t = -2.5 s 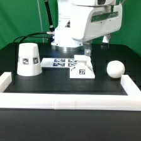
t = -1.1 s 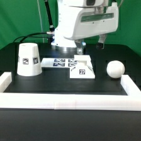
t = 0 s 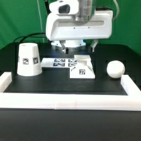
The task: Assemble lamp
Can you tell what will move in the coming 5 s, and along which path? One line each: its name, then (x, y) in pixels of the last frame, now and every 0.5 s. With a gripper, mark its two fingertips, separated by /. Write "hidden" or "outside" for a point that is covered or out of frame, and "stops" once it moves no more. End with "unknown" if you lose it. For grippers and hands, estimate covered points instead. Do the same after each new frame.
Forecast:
white square lamp base: (82, 68) (82, 68) (82, 68) (82, 68) (82, 68) (82, 68) (82, 68) (81, 69) (82, 70) (90, 77) (97, 82)
gripper: (67, 53)/(88, 51) (68, 54)/(88, 52) (68, 54)/(89, 53) (70, 55)/(91, 54) (74, 57)/(94, 56) (73, 58)/(93, 57) (70, 61)/(91, 60) (73, 61)/(88, 61) (73, 62)/(89, 62) (81, 70)/(99, 69) (83, 72)/(101, 71)

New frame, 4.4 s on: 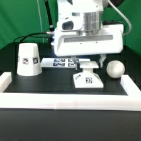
white square lamp base: (88, 76) (95, 81) (103, 84) (110, 87) (115, 89) stops
gripper: (79, 68)/(96, 67) (83, 72)/(101, 71) (93, 75)/(111, 73) (105, 80)/(124, 78) (105, 82)/(126, 80) (107, 84)/(128, 82) (103, 81)/(129, 79) (101, 65)/(127, 63) (102, 65)/(127, 63) (105, 66)/(128, 64) (106, 66)/(129, 65)

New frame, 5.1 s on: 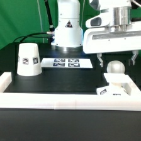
white lamp bulb: (116, 69) (116, 69) (116, 69) (116, 69) (116, 69) (116, 69) (116, 69) (114, 68) (113, 67) (111, 57) (109, 49)
gripper: (106, 67)/(130, 65) (108, 67)/(130, 65) (108, 67)/(130, 65) (107, 66)/(129, 65) (105, 67)/(126, 66) (105, 69)/(126, 69) (104, 71)/(124, 70) (104, 72)/(122, 72) (104, 72)/(121, 72) (101, 60)/(119, 58) (100, 54)/(118, 53)

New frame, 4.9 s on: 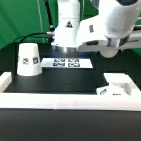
white lamp bulb: (109, 49) (108, 50) (109, 51) (107, 50) (108, 46) (111, 39) (112, 40) (112, 43) (111, 46) (113, 49) (114, 50)
gripper: (99, 53)/(117, 51) (99, 56)/(118, 54) (101, 52)/(121, 49) (97, 50)/(117, 48) (99, 47)/(119, 45) (102, 41)/(122, 38) (104, 39)/(124, 37) (104, 44)/(124, 42) (103, 45)/(123, 44) (104, 48)/(124, 47) (106, 51)/(127, 49)

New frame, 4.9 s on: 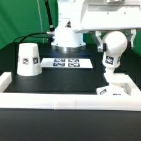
white lamp bulb: (114, 51) (117, 45) (119, 45) (121, 47) (120, 48) (119, 49) (118, 50) (120, 51) (120, 53) (118, 58) (118, 59)
gripper: (105, 51)/(126, 49) (109, 45)/(130, 43) (110, 43)/(131, 42) (113, 46)/(134, 45) (112, 46)/(133, 45) (108, 47)/(129, 47) (112, 47)/(133, 47) (111, 47)/(132, 47) (113, 50)/(133, 50) (111, 55)/(130, 55) (110, 56)/(131, 57)

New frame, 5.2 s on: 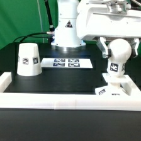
gripper: (110, 56)/(131, 57) (108, 56)/(132, 56) (107, 50)/(132, 51) (107, 50)/(131, 50) (107, 51)/(132, 52) (112, 56)/(135, 53) (110, 58)/(133, 54) (111, 58)/(131, 54) (109, 58)/(131, 55) (108, 57)/(131, 55) (111, 56)/(130, 57)

